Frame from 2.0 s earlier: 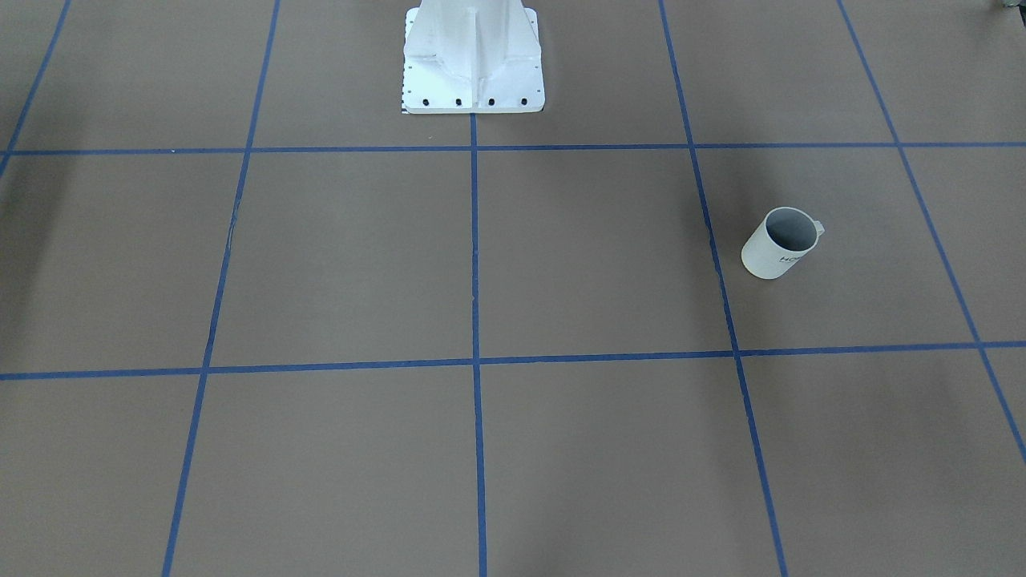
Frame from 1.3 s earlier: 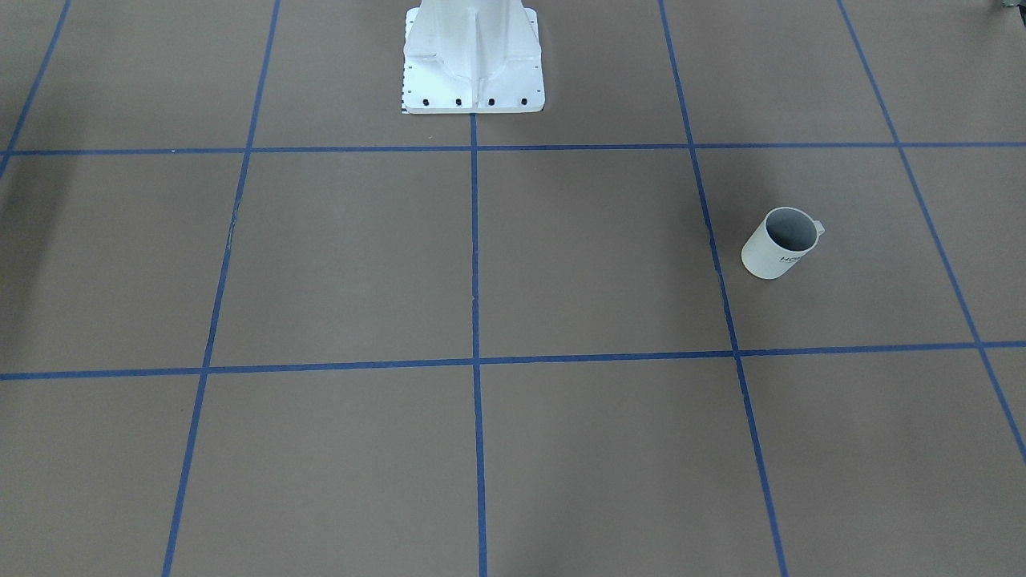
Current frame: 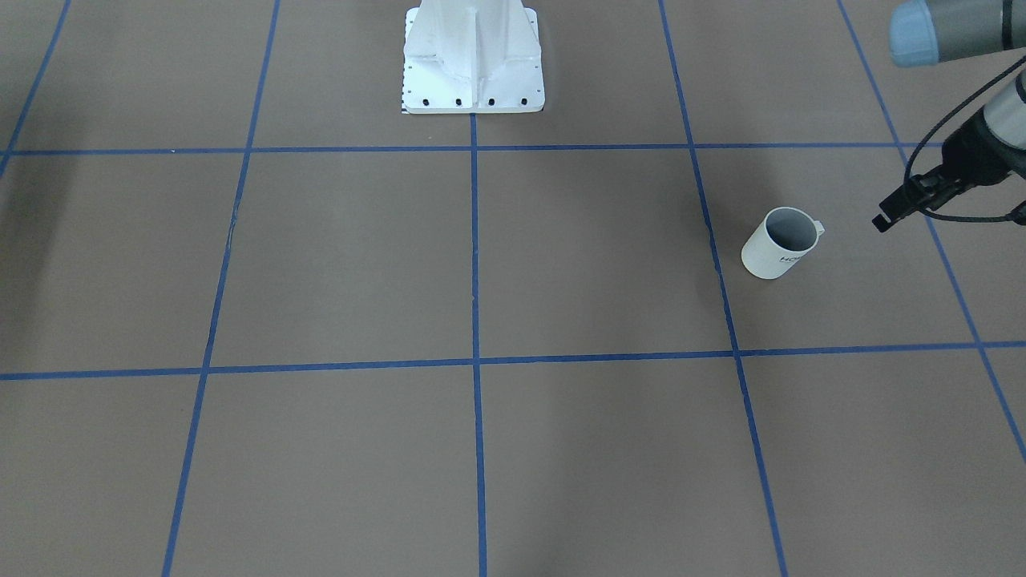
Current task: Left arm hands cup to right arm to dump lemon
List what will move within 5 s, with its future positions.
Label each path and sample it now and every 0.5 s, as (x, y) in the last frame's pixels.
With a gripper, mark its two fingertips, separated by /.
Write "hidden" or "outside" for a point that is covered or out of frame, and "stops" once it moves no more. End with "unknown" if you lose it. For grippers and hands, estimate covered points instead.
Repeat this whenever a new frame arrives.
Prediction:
white mug: (781, 242) (781, 242) (781, 242) (781, 242) (781, 242) (779, 236) (777, 229) (768, 233) (742, 259) (715, 286) (687, 307)
robot's left gripper: (927, 208)/(879, 227) (857, 180)/(819, 210) (844, 187)/(812, 221) (829, 201)/(800, 235) (816, 203)/(790, 232) (805, 207)/(786, 228) (792, 214)/(790, 216) (799, 207)/(798, 209) (798, 223)/(797, 225) (762, 262)/(761, 264) (716, 287)/(714, 289)
robot's right gripper: outside outside outside outside outside outside outside outside outside outside (115, 313)/(33, 356)

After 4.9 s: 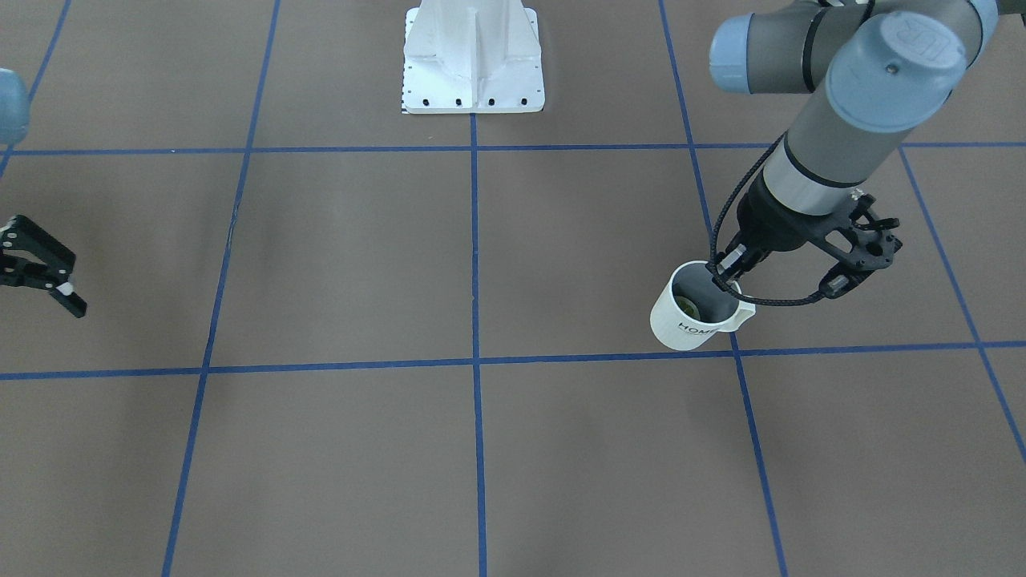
white mug: (696, 306) (659, 308) (621, 309) (579, 307) (537, 305) (512, 299) (500, 288) (489, 277) (482, 267) (476, 260) (473, 256)
yellow-green lemon: (683, 313) (647, 313) (610, 314) (569, 312) (529, 310) (505, 303) (495, 293) (485, 282) (477, 273) (471, 267) (467, 264)
robot's left gripper: (724, 284)/(722, 286) (689, 301)/(687, 302) (657, 291)/(655, 292) (617, 303)/(615, 304) (572, 303)/(569, 304) (547, 289)/(544, 290) (536, 281)/(533, 282) (529, 270)/(526, 271) (521, 260)/(517, 261) (513, 251)/(510, 252) (508, 247)/(505, 247)
robot's right gripper: (74, 311)/outside (246, 301)/(174, 351) (401, 256)/(340, 307) (475, 222)/(421, 268) (494, 224)/(441, 270) (495, 241)/(442, 285) (496, 243)/(442, 286) stops

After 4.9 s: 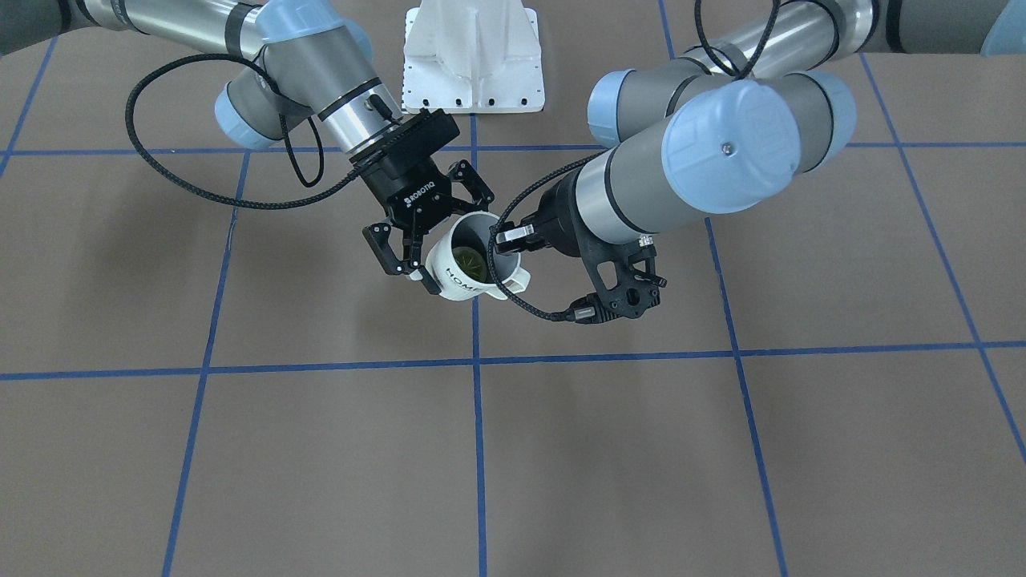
white mug: (473, 256) (473, 256) (469, 259) (457, 266) (431, 276) (278, 315) (169, 279) (60, 241) (3, 221) hidden hidden
yellow-green lemon: (467, 264) (467, 264) (463, 267) (450, 275) (425, 286) (278, 325) hidden hidden hidden hidden hidden
robot's left gripper: (509, 247)/(506, 248) (508, 246)/(505, 247) (509, 246)/(504, 247) (538, 242)/(481, 250) (561, 252)/(496, 263) (607, 289)/(544, 305) (627, 303)/(565, 321) (638, 310)/(577, 328) stops
robot's right gripper: (492, 249)/(439, 292) (492, 249)/(439, 292) (492, 250)/(441, 291) (488, 253)/(439, 292) (455, 272)/(402, 310) (308, 310)/(236, 342) (122, 284)/(36, 304) (31, 227)/outside outside outside outside

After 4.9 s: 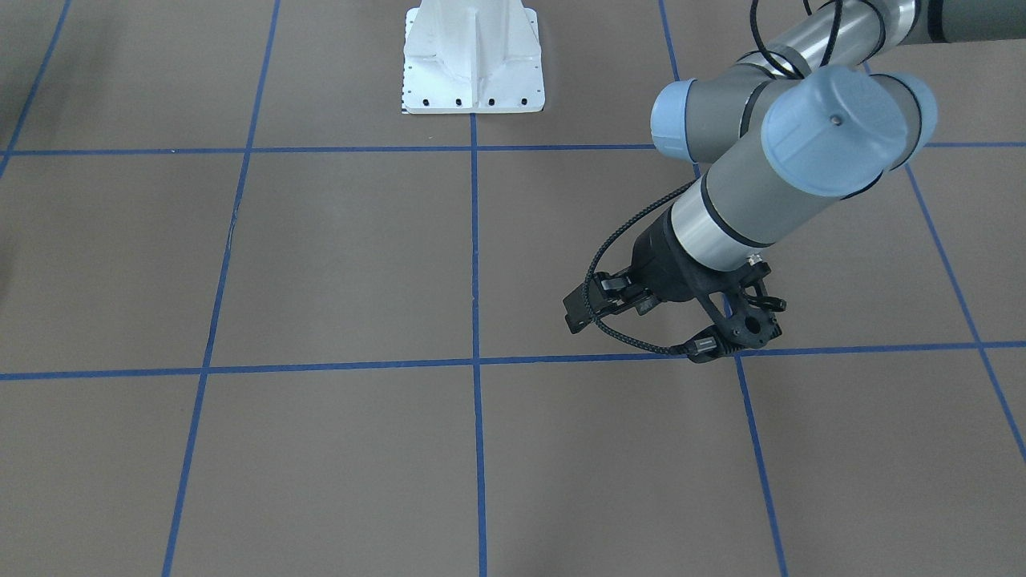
robot's left gripper: (635, 311)/(573, 326) (651, 324)/(584, 329) (692, 340)/(622, 332) (698, 338)/(629, 328) (698, 338)/(629, 328) (700, 340)/(631, 331) (701, 342)/(631, 333) (699, 341)/(629, 332) (687, 325)/(616, 319) stops

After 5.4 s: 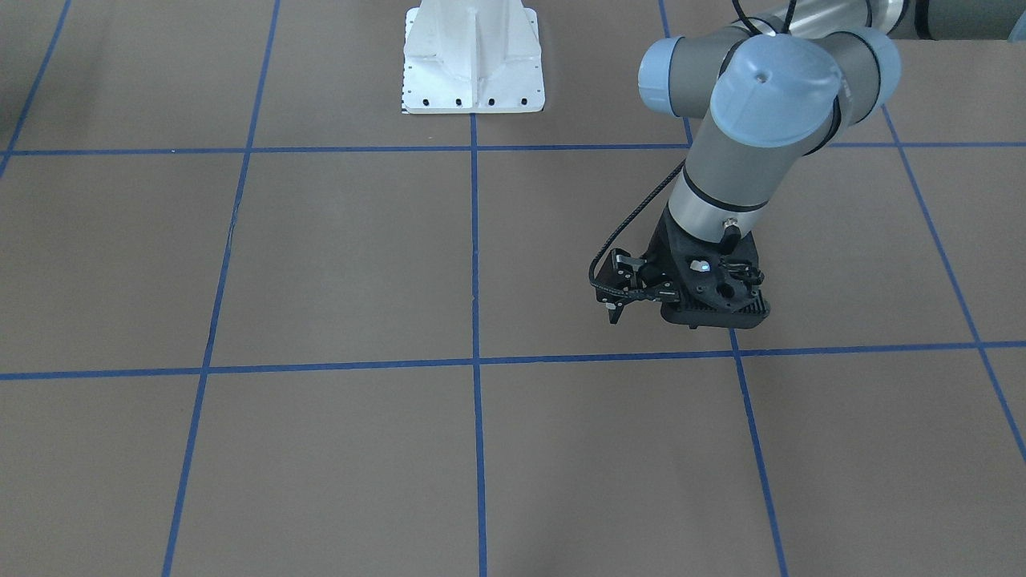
robot's left gripper: (687, 325)/(615, 319) (686, 324)/(613, 319) (682, 323)/(610, 317) (682, 323)/(610, 317) (681, 323)/(609, 317) (677, 321)/(606, 315) (678, 321)/(607, 315) (680, 320)/(610, 314) (680, 319)/(610, 314) (677, 318)/(607, 312) (664, 310)/(595, 304)
robot's right gripper: outside outside outside outside outside outside outside outside outside outside (122, 349)/(23, 373)

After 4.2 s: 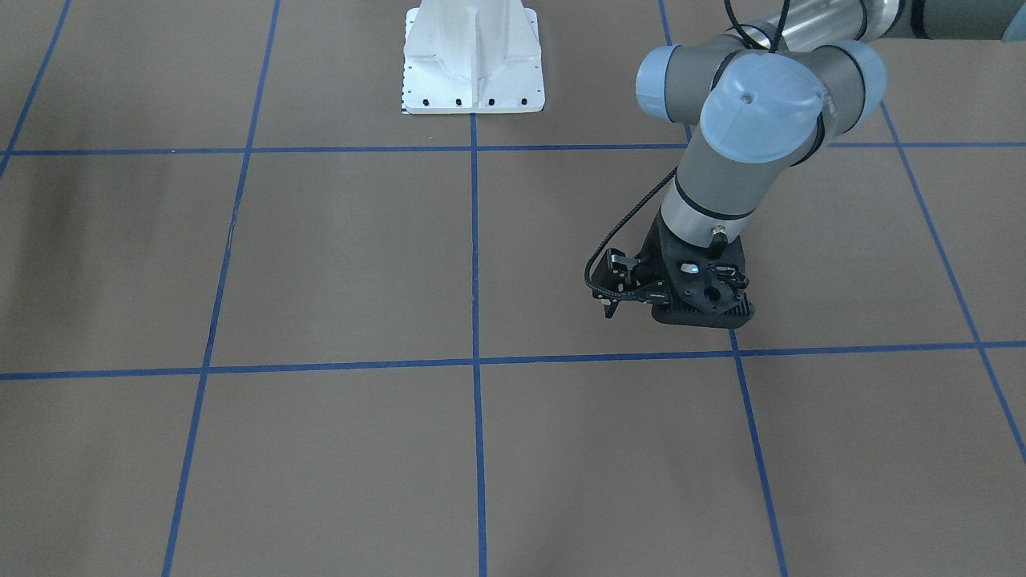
white mug: hidden hidden (138, 350) (263, 306) (388, 261) (419, 249) (430, 243) stops
robot's left gripper: (679, 319)/(610, 314) (673, 315)/(604, 309) (654, 303)/(585, 298) (624, 289)/(558, 284) (606, 270)/(543, 268) (590, 262)/(530, 258) (562, 248)/(500, 240) (527, 233)/(466, 222) (504, 233)/(450, 224) (493, 238)/(453, 232) (486, 238)/(455, 234)
robot's right gripper: outside outside (207, 346)/(117, 369) (367, 300)/(294, 317) (426, 265)/(360, 277) (459, 246)/(394, 256) stops

